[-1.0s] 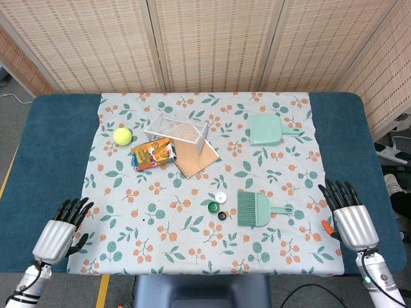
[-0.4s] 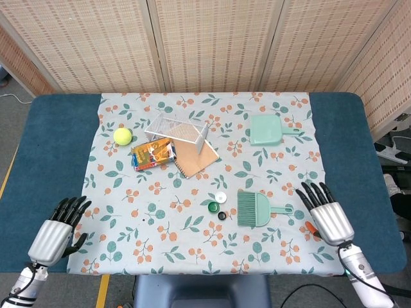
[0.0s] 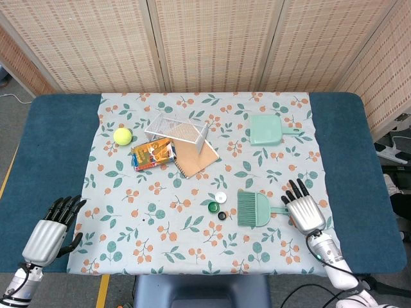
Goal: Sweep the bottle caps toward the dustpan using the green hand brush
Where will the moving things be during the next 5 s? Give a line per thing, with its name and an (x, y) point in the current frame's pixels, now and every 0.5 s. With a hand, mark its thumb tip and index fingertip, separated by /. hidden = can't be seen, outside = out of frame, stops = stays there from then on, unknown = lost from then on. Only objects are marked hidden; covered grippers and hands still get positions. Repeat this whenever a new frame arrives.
green hand brush: (262, 209) (263, 209) (261, 208) (258, 207) (238, 214) (218, 217) (213, 212) (227, 200) (242, 190) (259, 178) (284, 170)
right robot hand: (290, 218)/(283, 198) (282, 217)/(276, 200) (279, 215)/(274, 199) (278, 212)/(272, 197) (256, 214)/(250, 202) (236, 209)/(234, 200) (235, 200)/(233, 190) (247, 190)/(248, 181) (265, 180)/(265, 171) (283, 171)/(284, 162) (308, 166)/(310, 156)

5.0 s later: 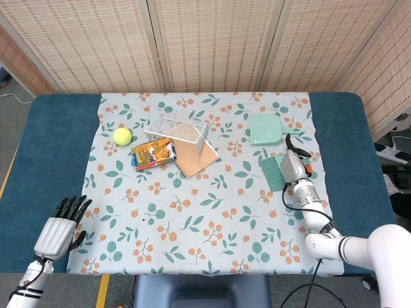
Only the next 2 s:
green hand brush: (284, 170) (310, 167) (298, 168) (265, 206) (251, 219)
right robot hand: (308, 166)/(310, 156) (333, 163)/(336, 154) (313, 170)/(306, 156) (279, 207)/(272, 194) (273, 220)/(264, 202)

